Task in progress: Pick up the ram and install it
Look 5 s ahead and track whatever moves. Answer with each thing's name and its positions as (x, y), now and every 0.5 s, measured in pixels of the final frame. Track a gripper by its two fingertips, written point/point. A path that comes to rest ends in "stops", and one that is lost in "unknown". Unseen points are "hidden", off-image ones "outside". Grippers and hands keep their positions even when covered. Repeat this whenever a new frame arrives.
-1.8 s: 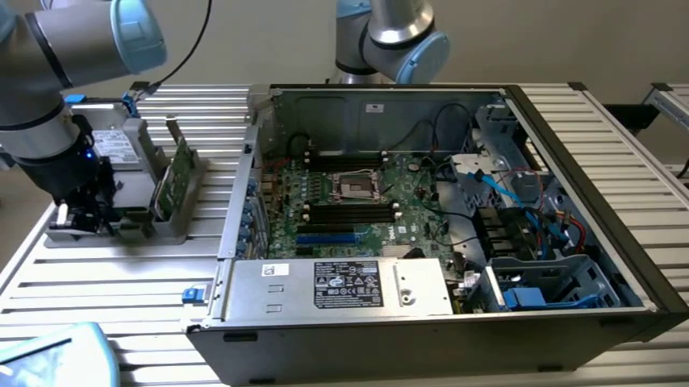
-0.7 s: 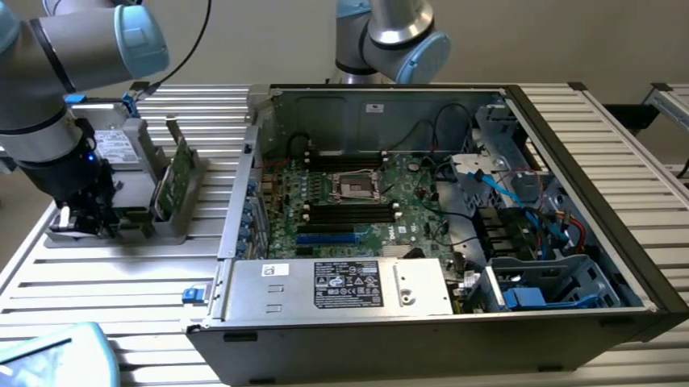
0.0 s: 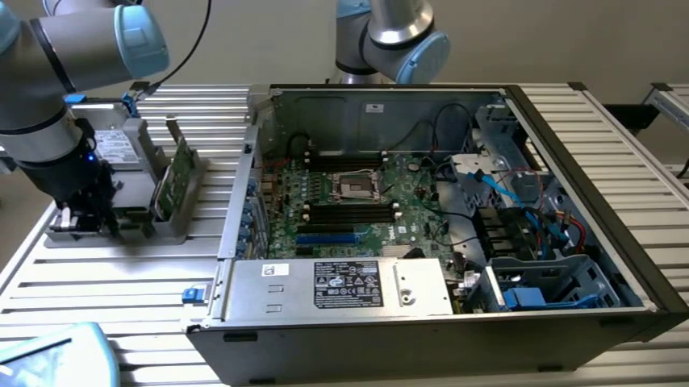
gripper: (110, 224)/(106, 235) (108, 228)/(107, 230) (108, 228)/(107, 230) (108, 228)/(107, 230) (108, 227)/(107, 229) (107, 227)/(106, 228) (106, 225)/(105, 227) (104, 224)/(104, 226) (103, 222)/(103, 224) stops

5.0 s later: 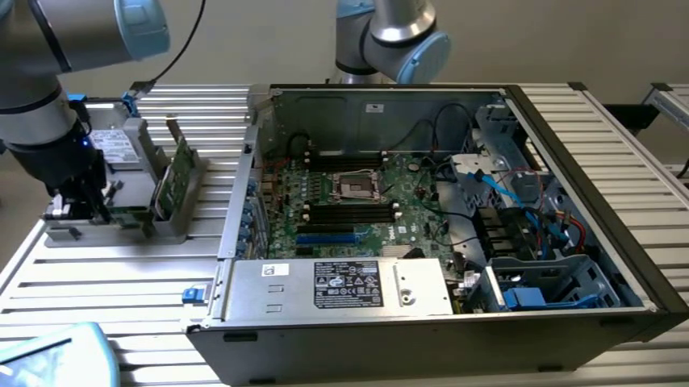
green RAM stick: (94, 219) (85, 212) (81, 203) (80, 191) (84, 179) (88, 167) (93, 154) (99, 141) (105, 128) (117, 121) (132, 118)
gripper: (102, 219)/(101, 221) (95, 210)/(95, 212) (91, 200)/(90, 202) (94, 189)/(94, 191) (100, 178)/(99, 180) (104, 166)/(103, 168) (111, 153)/(110, 155) (119, 140)/(118, 142) (127, 127)/(127, 129) (138, 116)/(137, 118) (155, 118)/(154, 120)

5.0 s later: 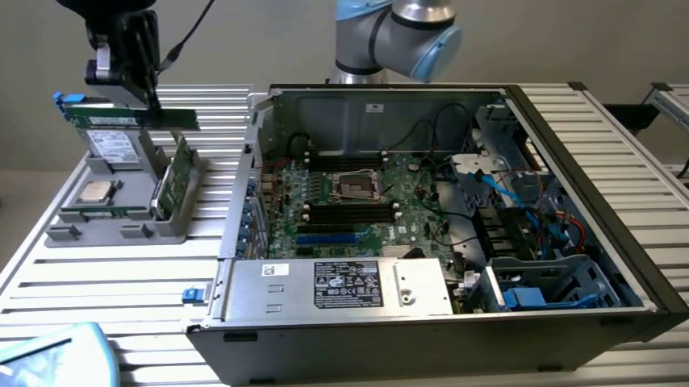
green RAM stick: (132, 118) (152, 120) (173, 120) (193, 120) (214, 119) (236, 119) (258, 120) (281, 121) (304, 122) (325, 124) (345, 125)
gripper: (155, 118)/(154, 120) (175, 120)/(174, 122) (195, 121)/(194, 123) (215, 120)/(215, 122) (236, 119)/(236, 122) (257, 120)/(257, 122) (278, 119)/(278, 122) (299, 119)/(299, 121) (319, 120)/(319, 122) (339, 123)/(340, 125) (357, 125)/(358, 127)

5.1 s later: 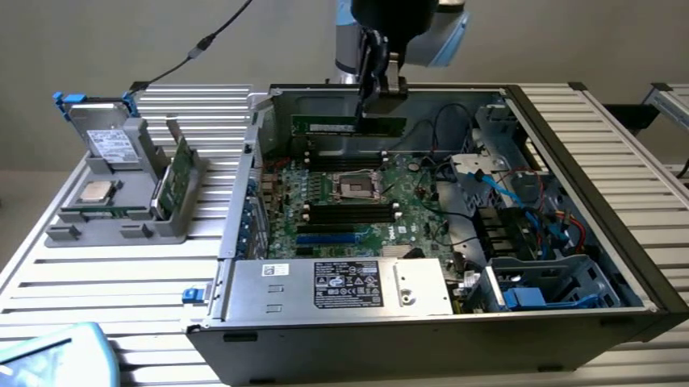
green RAM stick: (349, 126) (352, 127) (356, 128) (360, 130) (363, 131) (362, 132) (355, 134) (353, 137) (352, 140) stops
gripper: (361, 125)/(361, 127) (374, 126)/(375, 128) (380, 126)/(381, 128) (379, 128)/(379, 130) (378, 131)/(378, 132) (375, 131)/(375, 132) (370, 132)/(370, 134) (366, 135)/(367, 137) (366, 139)/(366, 141) (366, 144)/(367, 146) (367, 146)/(367, 148)

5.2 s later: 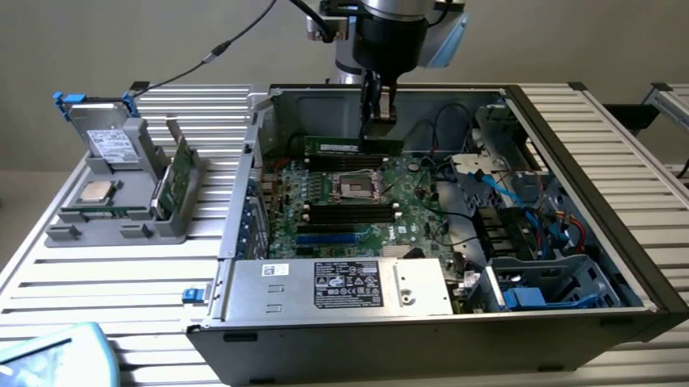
green RAM stick: (354, 146) (354, 146) (354, 146) (354, 148) (353, 151) (353, 156) (353, 161) (353, 166) (353, 171) (353, 176) (353, 180)
gripper: (367, 146)/(367, 148) (367, 146)/(367, 148) (367, 146)/(367, 148) (367, 146)/(367, 148) (366, 151)/(366, 152) (366, 155)/(366, 157) (365, 160)/(366, 162) (366, 165)/(366, 167) (366, 169)/(367, 171) (366, 173)/(366, 175) (365, 177)/(365, 179)

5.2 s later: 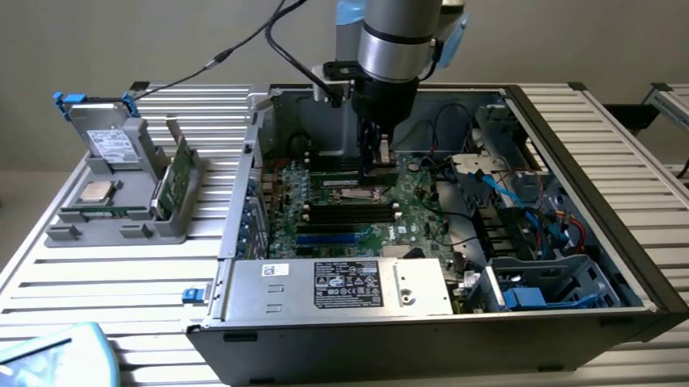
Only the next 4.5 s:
green RAM stick: (353, 182) (353, 188) (353, 193) (352, 197) stops
gripper: (365, 179)/(365, 181) (364, 184)/(365, 186) (364, 190)/(365, 191) (363, 194)/(364, 196) (363, 197)/(363, 199) stops

